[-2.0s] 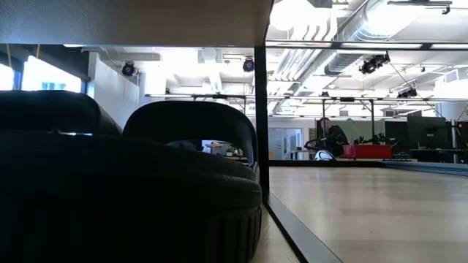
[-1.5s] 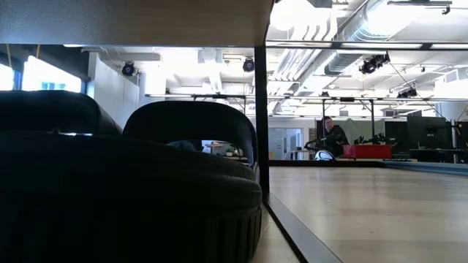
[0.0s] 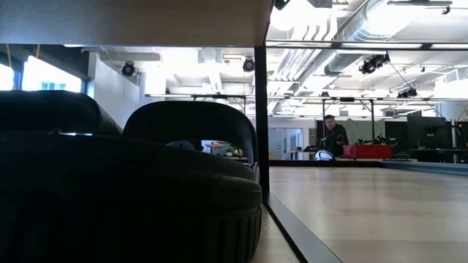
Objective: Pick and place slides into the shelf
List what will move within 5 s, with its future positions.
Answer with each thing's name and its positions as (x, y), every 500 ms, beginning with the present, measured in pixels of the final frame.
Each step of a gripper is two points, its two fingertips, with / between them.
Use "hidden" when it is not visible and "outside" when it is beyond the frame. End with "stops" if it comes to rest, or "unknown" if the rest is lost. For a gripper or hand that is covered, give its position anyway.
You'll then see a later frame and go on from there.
robot's right gripper: outside outside outside outside outside outside/(262, 0) outside outside outside outside outside

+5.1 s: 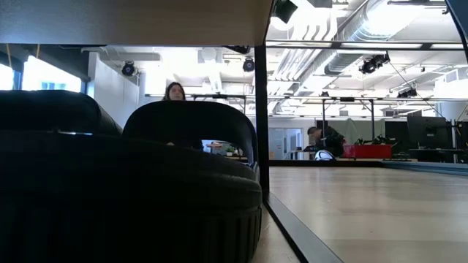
robot's right gripper: outside outside outside (210, 9)/(209, 27) (209, 12)/(207, 28) (208, 12)/(206, 28) (208, 13)/(206, 29) (229, 7)/(227, 21) outside outside outside

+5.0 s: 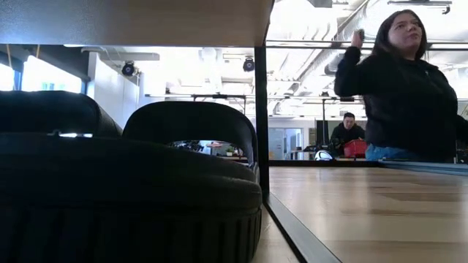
robot's left gripper: outside outside outside outside outside outside (122, 25)/(122, 25) (126, 53)/(126, 53) (127, 64)/(127, 64) stops
robot's right gripper: outside outside outside outside outside outside outside (381, 15)/(381, 15) (365, 67)/(365, 67) (363, 75)/(363, 75) (363, 75)/(363, 75)

